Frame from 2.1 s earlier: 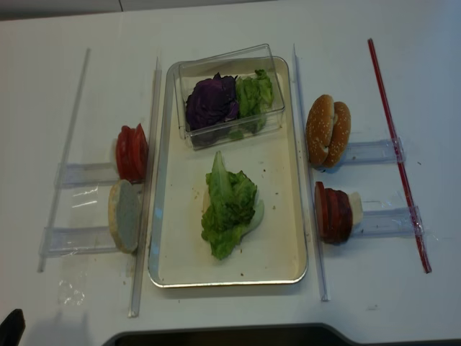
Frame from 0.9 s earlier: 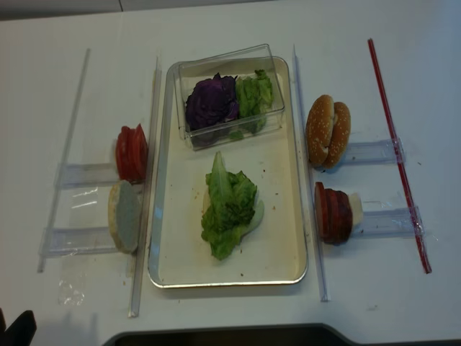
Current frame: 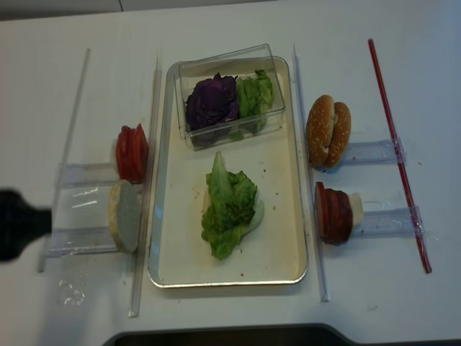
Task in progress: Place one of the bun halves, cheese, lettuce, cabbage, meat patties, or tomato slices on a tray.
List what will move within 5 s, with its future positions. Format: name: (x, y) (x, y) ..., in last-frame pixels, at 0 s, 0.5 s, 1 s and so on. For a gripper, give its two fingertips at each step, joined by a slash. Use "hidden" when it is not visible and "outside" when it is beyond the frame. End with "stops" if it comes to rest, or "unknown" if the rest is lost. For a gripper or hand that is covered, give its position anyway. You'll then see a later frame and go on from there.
red tomato slice: (140, 151) (140, 151) (140, 151) (140, 151) (140, 151) (140, 151) (140, 151) (140, 151) (141, 151) (142, 151) (151, 168)
black robot gripper: (4, 258)/(20, 252) (44, 149)/(72, 146) (62, 129)/(89, 127) (83, 126)/(109, 124) (113, 131)/(137, 131) (122, 142)/(145, 143) (130, 151)/(152, 153) (134, 155)/(153, 157) (136, 154)/(150, 156) (138, 152)/(149, 153) (149, 167)/(158, 168)

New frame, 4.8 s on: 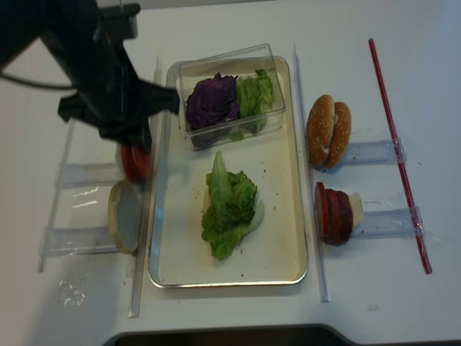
red tomato slice: (142, 151) (164, 193) (203, 216) (238, 201) (240, 191) (238, 192) (238, 202) (231, 204) (225, 207) (224, 205) (224, 203)
green lettuce leaf: (229, 208) (229, 208) (229, 208) (229, 208) (229, 208) (229, 209) (229, 212) (226, 214) (223, 217) stops
black robot gripper: (140, 151)/(148, 151) (164, 193)/(172, 194) (202, 214)/(210, 216) (237, 204)/(244, 203) (239, 195)/(246, 193) (236, 195)/(242, 194) (231, 206)/(241, 204) (219, 211)/(237, 209) (207, 216)/(233, 213) (193, 194)/(219, 194) (179, 172)/(205, 174)

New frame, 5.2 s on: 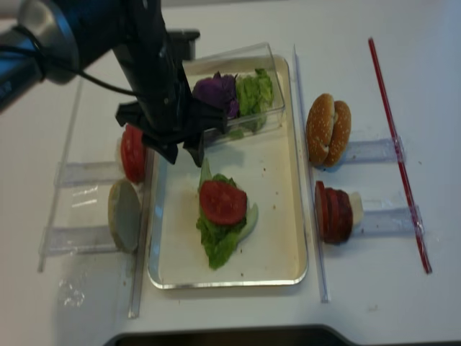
black robot gripper: (173, 164)/(200, 167) (118, 128)/(147, 129) (67, 112)/(98, 112) (30, 162)/(58, 160) (6, 245)/(24, 242) (13, 296)/(23, 296) (9, 324)/(14, 324) (14, 313)/(19, 313) stops

